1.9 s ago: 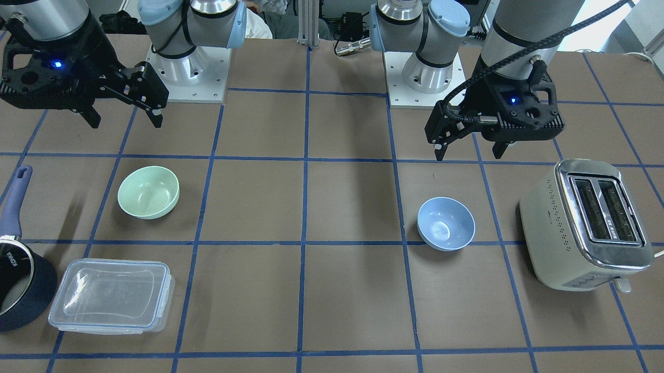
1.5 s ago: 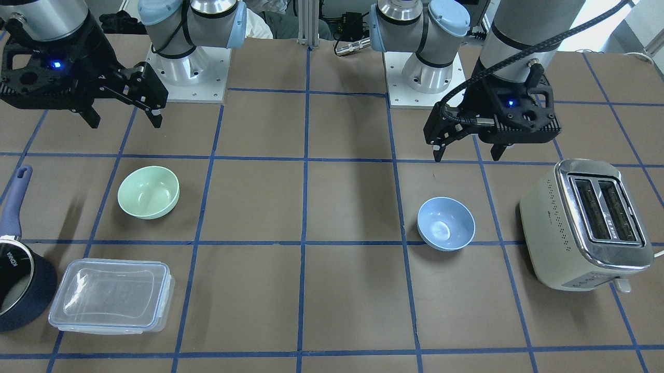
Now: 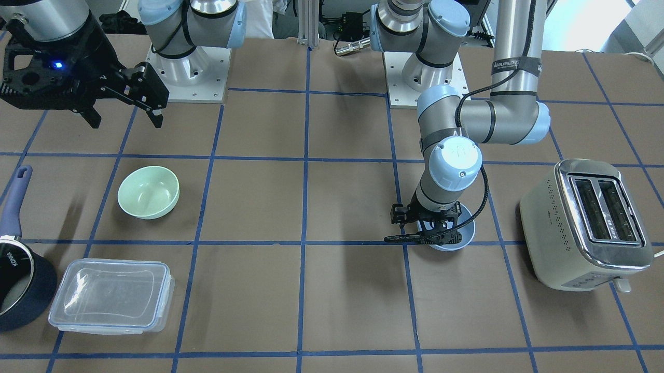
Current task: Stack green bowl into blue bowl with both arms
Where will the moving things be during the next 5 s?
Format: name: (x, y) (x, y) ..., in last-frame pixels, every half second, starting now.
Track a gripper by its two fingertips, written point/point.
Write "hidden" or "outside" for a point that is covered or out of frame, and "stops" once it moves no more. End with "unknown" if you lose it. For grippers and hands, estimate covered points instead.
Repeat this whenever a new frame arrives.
blue bowl: (446, 224) (425, 222) (404, 221) (349, 211) (317, 209) (311, 217) (307, 222) stops
robot's left gripper: (433, 223)/(401, 224) (420, 224)/(411, 224) (382, 224)/(380, 224) (303, 203)/(301, 203) (289, 214)/(287, 214) (287, 222)/(280, 222) (365, 224)/(322, 221) (453, 177)/(405, 177) (491, 164)/(439, 167) stops
robot's right gripper: (158, 123)/(101, 124) (159, 123)/(102, 124) (159, 123)/(102, 124) (159, 124)/(102, 124) (158, 124)/(101, 124) (154, 124)/(97, 127) (122, 133)/(70, 139) (122, 154)/(79, 157) (132, 178)/(94, 179) (141, 187)/(107, 188) (133, 190)/(123, 191)

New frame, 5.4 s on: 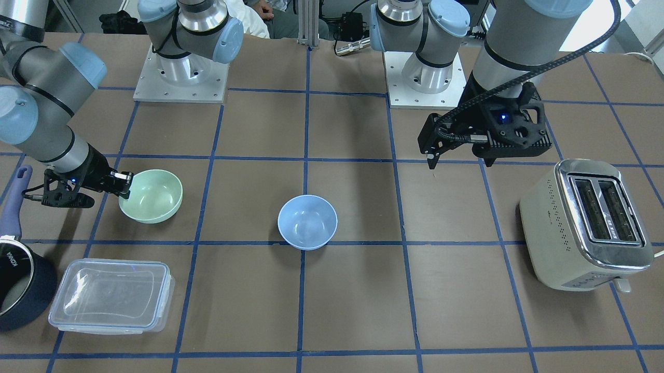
green bowl: (150, 196) (205, 197) (259, 199) (297, 203) (303, 208) (305, 213) (306, 217) stops
robot's right gripper: (129, 195)/(127, 195) (167, 200)/(165, 200) (237, 193)/(235, 193) (273, 196)/(272, 196) (278, 205)/(275, 205) (285, 209)/(262, 206) (267, 188)/(227, 181) (254, 137)/(207, 132) (225, 126)/(181, 127) (184, 129)/(140, 130) (179, 130)/(130, 127)

